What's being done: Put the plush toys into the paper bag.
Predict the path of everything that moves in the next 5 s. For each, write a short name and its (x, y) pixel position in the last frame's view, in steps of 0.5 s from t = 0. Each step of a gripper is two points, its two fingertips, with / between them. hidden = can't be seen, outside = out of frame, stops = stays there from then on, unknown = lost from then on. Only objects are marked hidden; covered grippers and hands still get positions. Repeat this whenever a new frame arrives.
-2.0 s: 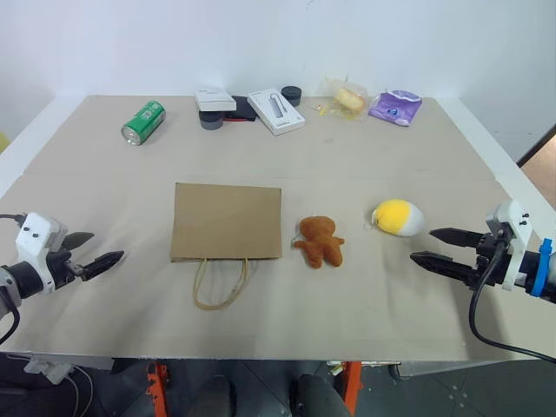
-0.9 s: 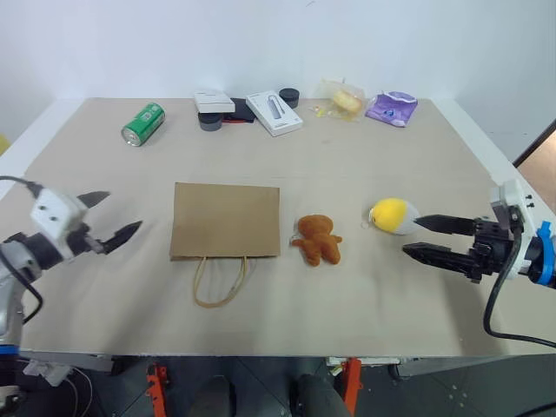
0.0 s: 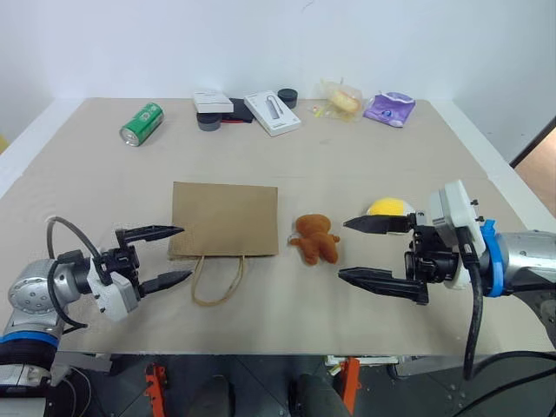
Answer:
brown paper bag: (224, 221) (224, 221) (225, 218) (227, 214) (230, 212) (233, 215) (232, 214) (230, 210) (228, 207) stops
brown plush bear: (314, 238) (314, 238) (314, 238) (314, 238) (313, 237) (314, 235) (317, 235) (320, 235) (322, 235) (317, 233) (293, 213)
left gripper: (184, 229)/(192, 272) (188, 240)/(192, 280) (199, 234)/(203, 261) (213, 227)/(215, 237) (224, 209)/(226, 212) (230, 204)/(233, 208) (222, 191)/(225, 194) (213, 174)/(216, 177) (209, 163)/(212, 166) stops
right gripper: (343, 224)/(338, 274) (348, 220)/(341, 269) (343, 221)/(334, 268) (336, 223)/(326, 268) (299, 234)/(289, 258) (252, 229)/(247, 235) (242, 222)/(234, 230) (250, 220)/(239, 231) (268, 216)/(253, 233) (311, 224)/(297, 237) (298, 209)/(293, 220)

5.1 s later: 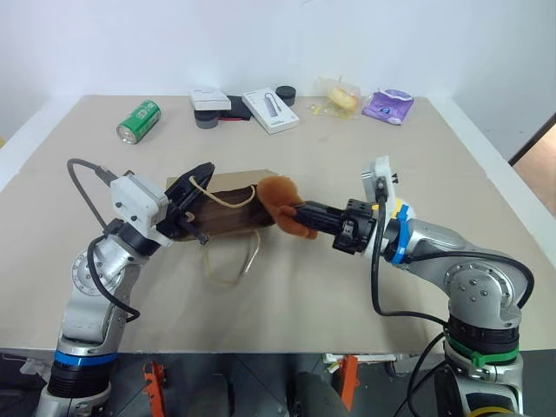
brown paper bag: (224, 205) (225, 205) (232, 203) (241, 191) (242, 188) (238, 191) (230, 188) (229, 186) (231, 186) (231, 186) (234, 189)
brown plush bear: (287, 208) (256, 231) (248, 217) (256, 200) (250, 198) (249, 199) (245, 195) (243, 194) (244, 195) stops
yellow and white plush toy: (390, 214) (390, 213) (391, 213) (392, 213) (393, 213) (397, 211) (382, 195) (307, 185) (252, 188) (222, 191) (218, 200)
left gripper: (211, 162)/(215, 166) (211, 159)/(215, 162) (215, 160)/(218, 163) (213, 160)/(216, 163) (211, 144)/(214, 148) (209, 130)/(212, 133) (201, 129)/(205, 132) (197, 134)/(201, 137) (198, 134)/(201, 137) (201, 133)/(204, 136) (202, 136)/(206, 138)
right gripper: (293, 204)/(289, 215) (266, 225)/(259, 236) (252, 211)/(246, 221) (264, 192)/(253, 204) (287, 177)/(267, 192) (343, 176)/(321, 191) (373, 181)/(356, 192) (297, 171)/(287, 178) (241, 174)/(231, 182) (213, 176)/(202, 189) (215, 173)/(201, 192)

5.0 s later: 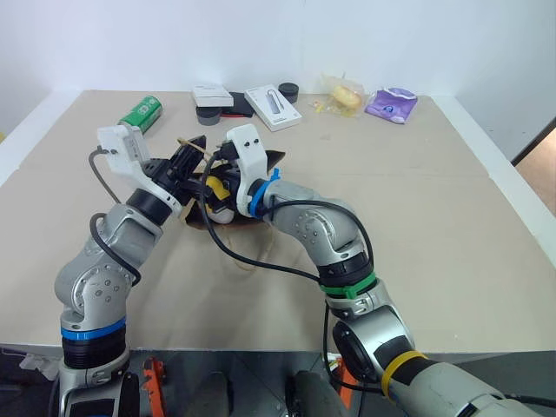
brown plush bear: (246, 199) (243, 198) (243, 199) (246, 196) (254, 186) (251, 182) (251, 185) (248, 186) (246, 185) stops
yellow and white plush toy: (218, 200) (211, 196) (209, 197) (211, 197) (221, 210) (222, 209) (226, 209) (225, 208) (223, 206) stops
left gripper: (202, 136)/(206, 138) (196, 132)/(200, 135) (193, 130)/(196, 133) (190, 128)/(194, 132) (179, 119)/(185, 122) (179, 145)/(191, 154) (178, 184)/(200, 203) (177, 197)/(204, 224) stops
right gripper: (215, 173)/(201, 192) (230, 173)/(220, 196) (286, 189)/(276, 231) (260, 200)/(258, 223) (275, 148)/(272, 157) (280, 161)/(275, 170) (282, 193)/(275, 206) (258, 212)/(256, 217) (238, 206)/(236, 210) (234, 204)/(231, 207) (233, 203)/(230, 207)

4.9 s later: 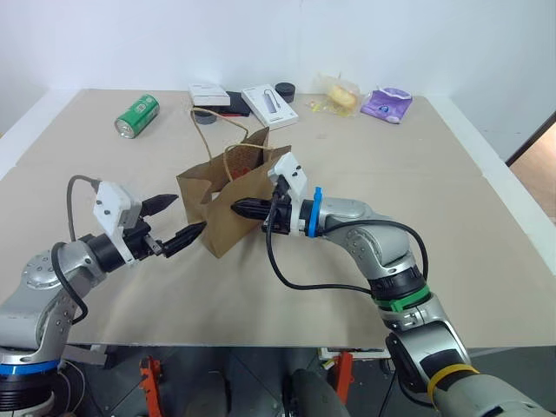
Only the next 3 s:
brown paper bag: (233, 193) (231, 193) (231, 195) (232, 195) (232, 194) (234, 193) (255, 236)
left gripper: (179, 195)/(207, 222) (175, 186)/(199, 214) (190, 203)/(210, 235) (196, 203)/(220, 230) (204, 207)/(227, 222) (211, 202)/(215, 205) (221, 236)/(225, 239)
right gripper: (233, 203)/(230, 207) (233, 203)/(231, 207) (226, 203)/(223, 207) (212, 205)/(210, 209) (202, 205)/(201, 208) (244, 183)/(242, 189) (331, 170)/(337, 199)

